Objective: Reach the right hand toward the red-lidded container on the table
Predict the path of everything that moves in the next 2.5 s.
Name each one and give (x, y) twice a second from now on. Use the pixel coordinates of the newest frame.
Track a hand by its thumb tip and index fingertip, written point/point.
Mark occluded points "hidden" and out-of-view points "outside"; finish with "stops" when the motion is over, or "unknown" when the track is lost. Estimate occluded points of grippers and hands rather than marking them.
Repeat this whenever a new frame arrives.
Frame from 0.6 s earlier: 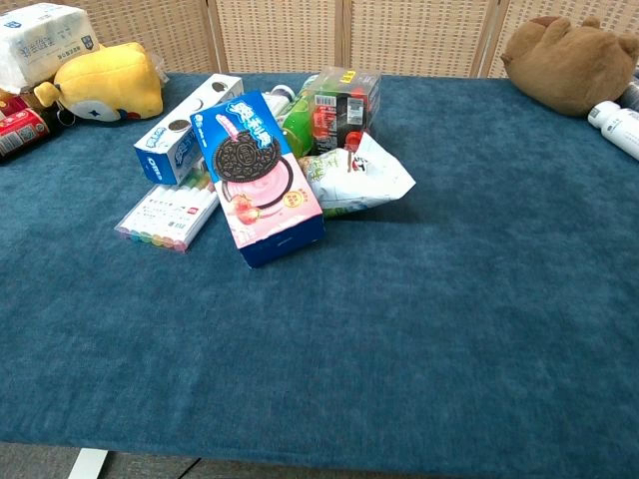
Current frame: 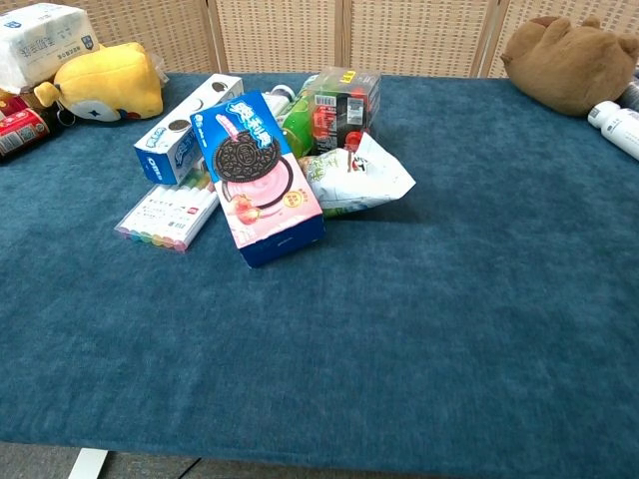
clear box with red contents: (343, 113) (343, 113) (343, 113) (343, 113) (343, 109) (346, 97)
five-fingered robot hand: outside (448, 122)/(427, 24) (399, 115)/(388, 32) (360, 118)/(355, 43) (353, 109)/(351, 45) (354, 88)/(355, 43)

